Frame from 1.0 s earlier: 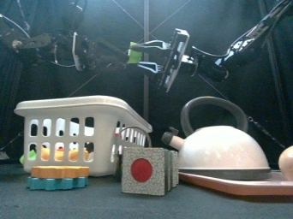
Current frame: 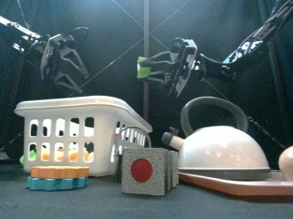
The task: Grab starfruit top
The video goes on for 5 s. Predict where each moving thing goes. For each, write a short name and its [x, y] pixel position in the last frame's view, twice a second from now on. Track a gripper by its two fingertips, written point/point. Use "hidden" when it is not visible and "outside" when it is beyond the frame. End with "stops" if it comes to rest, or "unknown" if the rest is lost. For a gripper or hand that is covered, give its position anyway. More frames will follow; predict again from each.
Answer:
green toy starfruit slice: [144, 68] [144, 70] [144, 72] [141, 75] [141, 76] [141, 77] [141, 79] [141, 79] [141, 80] [140, 82] [140, 83]
left gripper: [88, 77]/[81, 92] [73, 101]/[58, 111] [58, 124]/[35, 129] [48, 139]/[21, 140] [39, 150]/[14, 150] [39, 156]/[16, 157] [37, 159]/[20, 159] [35, 159]/[23, 160] stops
right gripper: [140, 64]/[143, 79] [140, 66]/[143, 81] [140, 69]/[143, 83] [137, 71]/[141, 85] [136, 73]/[141, 87] [136, 74]/[141, 88] [136, 75]/[141, 89] [136, 76]/[141, 90] [136, 77]/[141, 91] [136, 79]/[141, 92] [135, 80]/[141, 94]

